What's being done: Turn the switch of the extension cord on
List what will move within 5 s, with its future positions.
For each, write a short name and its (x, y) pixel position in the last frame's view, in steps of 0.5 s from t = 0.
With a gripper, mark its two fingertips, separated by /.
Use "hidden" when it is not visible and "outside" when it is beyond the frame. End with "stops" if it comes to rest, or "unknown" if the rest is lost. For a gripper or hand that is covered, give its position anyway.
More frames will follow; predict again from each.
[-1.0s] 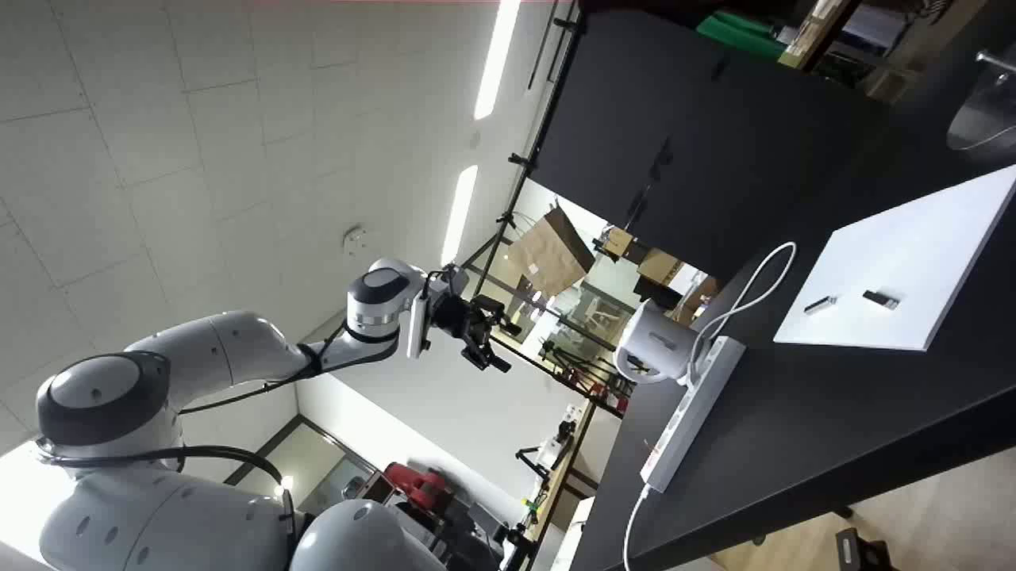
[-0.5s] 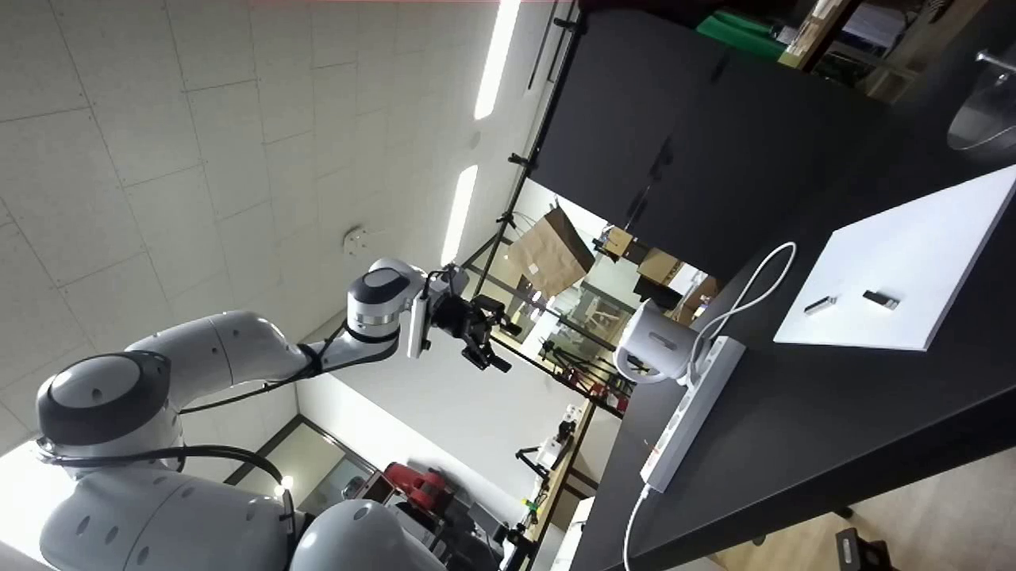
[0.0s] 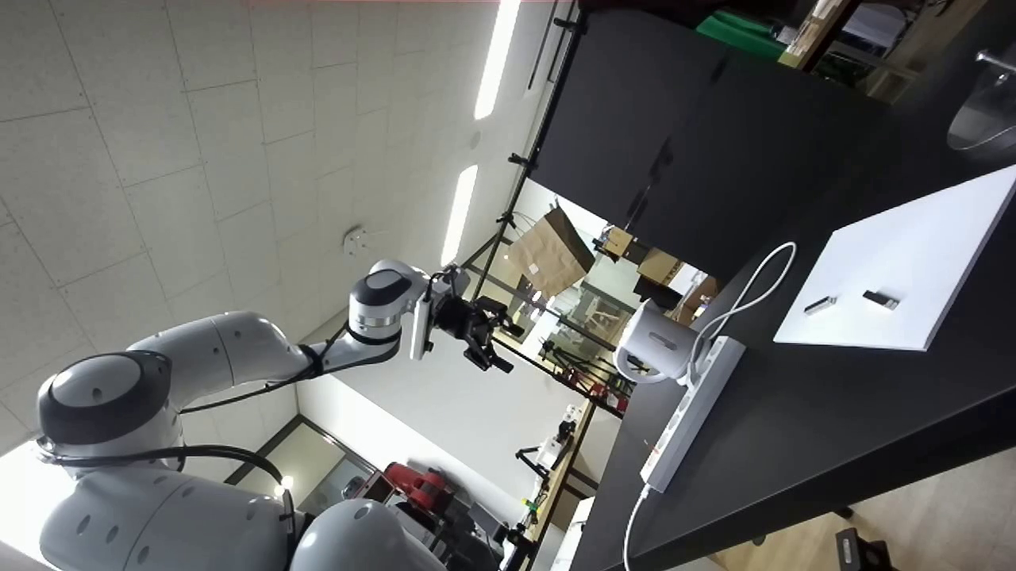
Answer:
black robot gripper: (522, 333)/(511, 371) (549, 370)/(538, 393) (573, 392)/(567, 405) (578, 389)/(574, 397) (577, 377)/(574, 383) (575, 364)/(573, 369) (586, 377)/(584, 382) (599, 397)/(598, 402) (611, 420)/(610, 424) (619, 430)/(618, 435) (619, 431)/(618, 436)

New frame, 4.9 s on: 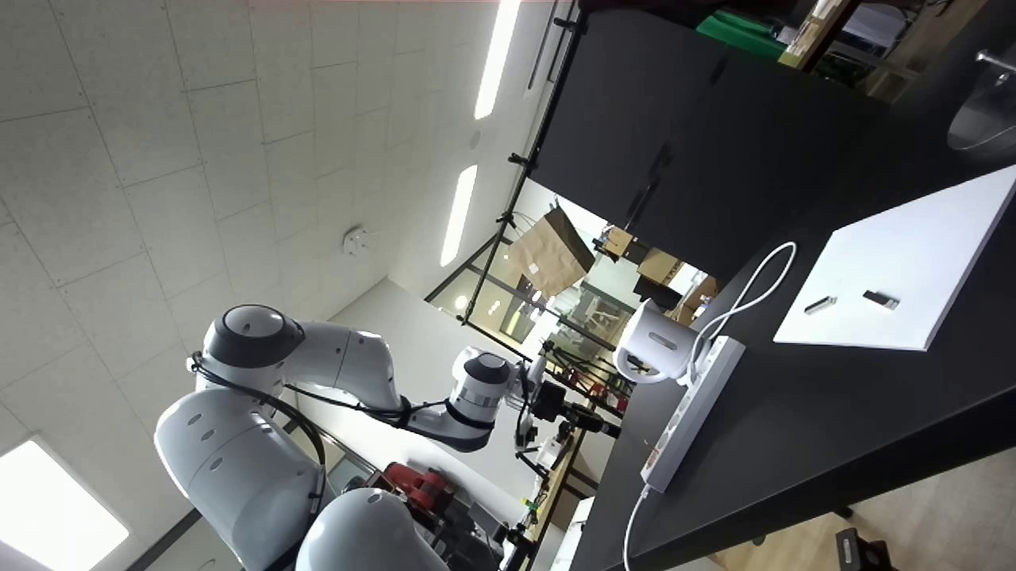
black robot gripper: (619, 431)/(618, 436) (624, 435)/(622, 440) (638, 447)/(636, 452) (649, 458)/(647, 462) (653, 459)/(650, 464) (654, 458)/(651, 463) (654, 458)/(651, 463) (655, 458)/(652, 463) (656, 458)/(652, 463) (651, 451)/(648, 455) (647, 443)/(644, 448)

